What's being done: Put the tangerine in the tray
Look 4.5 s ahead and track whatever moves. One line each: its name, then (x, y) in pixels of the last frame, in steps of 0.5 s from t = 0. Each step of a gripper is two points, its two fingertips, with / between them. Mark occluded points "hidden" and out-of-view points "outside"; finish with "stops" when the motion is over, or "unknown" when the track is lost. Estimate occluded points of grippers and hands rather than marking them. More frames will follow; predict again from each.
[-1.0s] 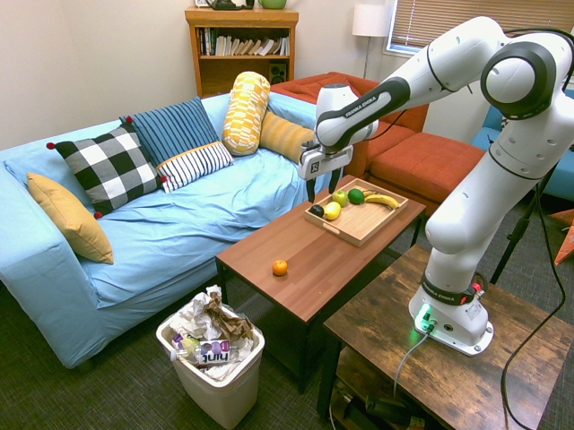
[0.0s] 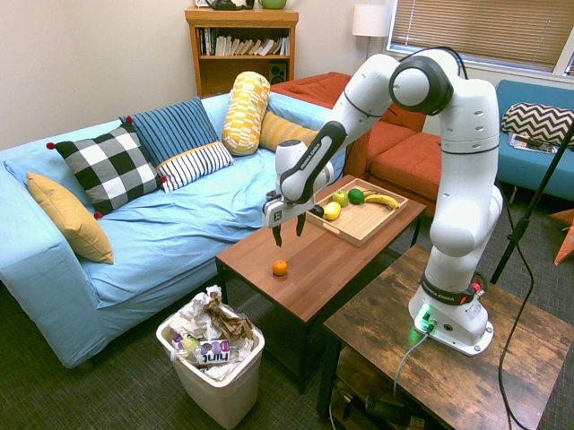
orange tangerine: (280, 268) (280, 268) (280, 268) (290, 239) (300, 210) (317, 195) (348, 207) (364, 215) stops
robot gripper: (279, 246)/(299, 236) (274, 267)/(293, 256) (272, 276)/(290, 264) (283, 245)/(298, 236) (294, 214)/(307, 207) (312, 198)/(323, 192) (342, 210)/(353, 205) (357, 217)/(369, 213) (354, 218)/(368, 213) (352, 219)/(367, 214)

